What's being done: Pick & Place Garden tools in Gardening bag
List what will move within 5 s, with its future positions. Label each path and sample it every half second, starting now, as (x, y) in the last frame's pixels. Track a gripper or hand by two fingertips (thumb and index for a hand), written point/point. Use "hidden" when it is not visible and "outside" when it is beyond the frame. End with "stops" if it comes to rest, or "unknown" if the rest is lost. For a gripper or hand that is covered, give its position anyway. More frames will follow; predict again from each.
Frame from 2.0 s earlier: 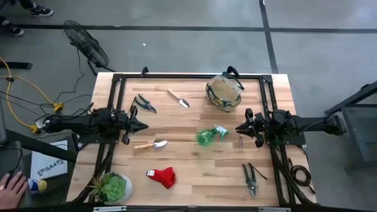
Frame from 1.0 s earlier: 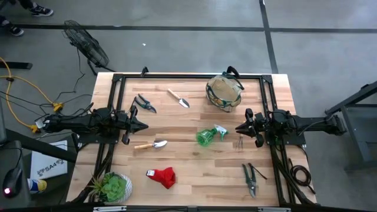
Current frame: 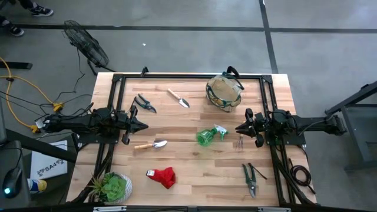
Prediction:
robot's left gripper: (149, 128)/(149, 128) (149, 128)/(149, 128) (148, 126)/(148, 126) (146, 119)/(146, 119) (145, 121)/(145, 121) (142, 127)/(142, 127) (141, 138)/(142, 140) (135, 140)/(136, 145) (133, 140)/(134, 146) (139, 142)/(139, 149) (138, 143)/(138, 149)

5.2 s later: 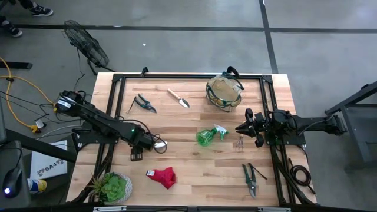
wide trowel with wooden handle: (151, 145) (151, 145) (161, 150) (179, 139) (192, 126) (200, 123) (203, 121) stops
robot's left gripper: (138, 143)/(138, 149) (138, 146)/(138, 149) (147, 158)/(147, 161) (167, 148)/(168, 150) (183, 137)/(184, 138) (193, 135)/(194, 135) (195, 134)/(196, 134) stops
robot's right gripper: (236, 132)/(235, 130) (236, 132)/(235, 130) (236, 131)/(235, 129) (235, 123)/(234, 122) (238, 123)/(238, 122) (231, 122)/(231, 121) (210, 132)/(209, 131) (206, 132)/(206, 127) (202, 130)/(202, 123) (198, 126)/(198, 121) (197, 126)/(197, 123)

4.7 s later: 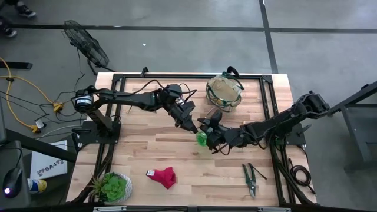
wide trowel with wooden handle: (204, 120) (204, 120) (205, 121) (211, 117) (217, 108) (220, 92) (221, 91) (221, 90) (222, 90) stops
robot's left gripper: (196, 133)/(197, 132) (196, 133)/(197, 132) (197, 131)/(199, 130) (194, 115)/(194, 115) (189, 100)/(187, 103) (187, 100)/(184, 104) (188, 99)/(185, 103) (189, 96)/(187, 101) (190, 92)/(189, 96) stops
robot's right gripper: (197, 125)/(197, 121) (197, 126)/(197, 123) (198, 124)/(198, 121) (207, 113)/(208, 111) (220, 103)/(222, 102) (218, 91)/(220, 90) (216, 88)/(218, 87) (218, 84)/(220, 84) (220, 84)/(222, 84) (223, 83)/(225, 83) (222, 84)/(226, 83)

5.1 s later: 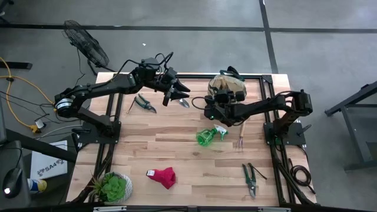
robot's right gripper: (222, 84)/(226, 83) (221, 84)/(227, 83) (223, 81)/(230, 80) (225, 79)/(232, 78) (225, 81)/(228, 81) (228, 83)/(230, 82) (228, 83)/(232, 82) (229, 81)/(235, 79) (227, 83)/(232, 81) (229, 89)/(229, 88) (224, 102)/(224, 102)

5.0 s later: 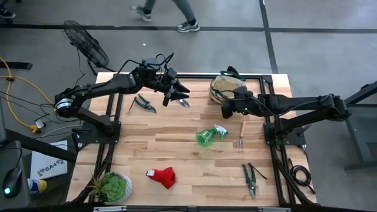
human hand: outside outside outside outside outside outside outside outside (148, 211)/(146, 206) (158, 206)/(156, 200) (164, 204)/(162, 198)
robot's left gripper: (190, 92)/(189, 97) (189, 92)/(189, 97) (190, 92)/(189, 97) (190, 92)/(189, 97) (190, 92)/(189, 97) (189, 93)/(188, 97) (177, 89)/(179, 94) (172, 90)/(173, 96) (168, 90)/(167, 98) (174, 90)/(170, 98) (177, 92)/(174, 99)
robot's right gripper: (224, 102)/(224, 102) (230, 106)/(230, 106) (227, 107)/(227, 107) (230, 100)/(230, 100) (229, 100)/(229, 100) (230, 101)/(230, 101) (241, 103)/(241, 103) (247, 108)/(247, 108) (246, 110)/(249, 107) stops

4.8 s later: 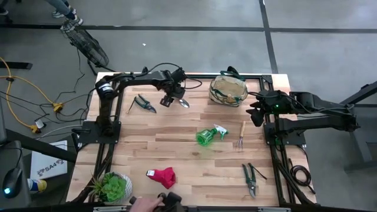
narrow trowel with wooden handle: (179, 98) (179, 98) (180, 98) (187, 93) (194, 89) (215, 73) (227, 66) (227, 54) (225, 39) stops
human hand: (164, 204)/(161, 198) (165, 204)/(163, 198) (160, 211)/(159, 206) outside outside outside outside outside outside outside outside
robot's left gripper: (176, 92)/(173, 99) (177, 94)/(174, 100) (174, 100)/(174, 102) (175, 104)/(175, 106) (193, 89)/(194, 90) (215, 75)/(215, 76) (226, 70)/(226, 71) (230, 51)/(229, 52) (227, 42)/(226, 44) (227, 44)/(226, 46) (228, 46)/(227, 47)
robot's right gripper: (246, 111)/(249, 106) (246, 111)/(249, 106) (246, 111)/(249, 106) (244, 113)/(247, 109) (231, 107)/(232, 102) (214, 111)/(215, 104) (216, 91)/(219, 89) (223, 85)/(228, 81) (233, 72)/(238, 66) (227, 68)/(232, 62) (224, 64)/(229, 58)

